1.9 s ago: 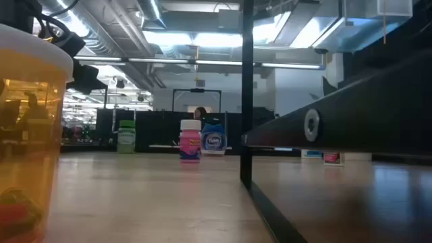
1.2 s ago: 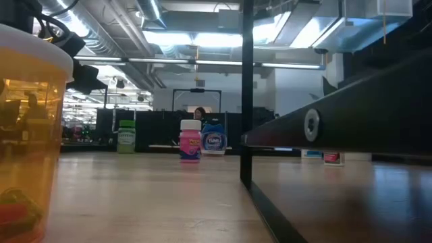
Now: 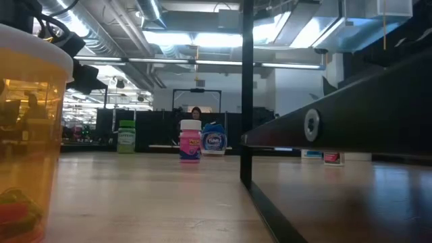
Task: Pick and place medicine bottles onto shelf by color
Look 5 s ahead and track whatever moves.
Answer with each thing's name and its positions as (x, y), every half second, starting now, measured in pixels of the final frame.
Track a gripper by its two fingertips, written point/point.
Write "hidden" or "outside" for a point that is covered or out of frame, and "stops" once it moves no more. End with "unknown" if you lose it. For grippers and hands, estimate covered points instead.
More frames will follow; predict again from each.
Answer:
robot's left gripper: (105, 85)/(105, 85) (105, 85)/(105, 85) (120, 68)/(120, 68) (125, 16)/(125, 16) (134, 25)/(134, 25) (125, 32)/(125, 32) stops
robot's right gripper: (370, 50)/(360, 54) (370, 48)/(360, 54) (391, 15)/(366, 30) outside outside outside outside outside outside/(344, 1) outside/(339, 10) outside/(338, 12)

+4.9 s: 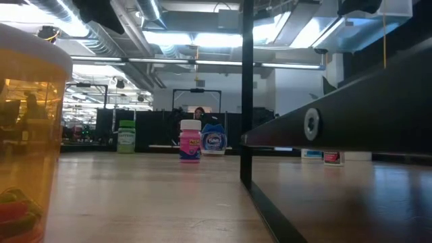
small white bottle with red label: (334, 146) (334, 146) (334, 146) (334, 146) (334, 146) (334, 146) (334, 146) (330, 141) hidden (333, 41) hidden
robot's left gripper: (125, 32)/(125, 32) (125, 32)/(125, 32) (125, 32)/(125, 32) (125, 32)/(125, 32) (125, 30)/(125, 30) (123, 25)/(123, 25) (123, 25)/(123, 25) (123, 25)/(123, 25) (123, 25)/(123, 25) (118, 17)/(118, 17) outside
robot's right gripper: outside/(337, 10) (316, 8)/(324, 31) (318, 67)/(334, 77) (324, 103)/(333, 104) (332, 123)/(336, 121) (335, 141)/(339, 137) (335, 142)/(337, 139) (333, 140)/(334, 138) (319, 98)/(316, 101) (342, 26)/(336, 38) outside

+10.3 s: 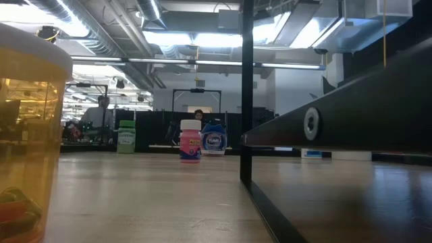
robot's left gripper: outside outside outside (92, 6)/(92, 6) (92, 6)/(92, 6) (90, 9)/(91, 4) (83, 16)/(89, 6) (77, 16)/(86, 7) (77, 17)/(86, 8) (78, 18)/(87, 9) (88, 20)/(92, 10)
robot's right gripper: outside outside outside outside outside outside/(238, 3) outside/(233, 2) outside/(224, 7) (204, 48)/(201, 58) (191, 88)/(189, 93) (191, 88)/(189, 93)

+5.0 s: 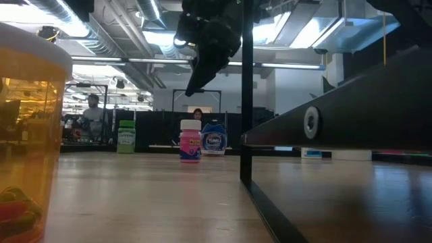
pink bottle with white cap: (190, 141) (190, 141) (190, 141) (190, 141) (190, 141) (190, 141) (191, 141) (193, 140) (195, 140) (214, 99) (238, 49)
robot's right gripper: (191, 88)/(189, 93) (191, 87)/(189, 93) (189, 87)/(188, 93) (188, 84)/(185, 92) (190, 107)/(189, 113) (191, 119)/(190, 123) (191, 127)/(189, 131) (189, 127)/(188, 130) (194, 125)/(193, 129) (193, 80)/(191, 88) (218, 35)/(215, 46)

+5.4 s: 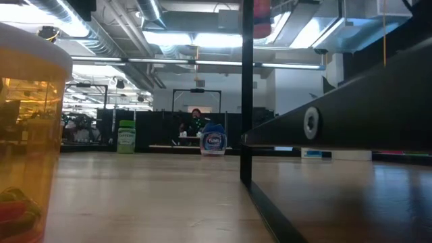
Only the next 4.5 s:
robot's left gripper: (91, 19)/(94, 9) (91, 19)/(95, 9) outside outside outside outside outside outside stops
robot's right gripper: outside/(249, 1) outside outside outside outside outside outside outside outside outside

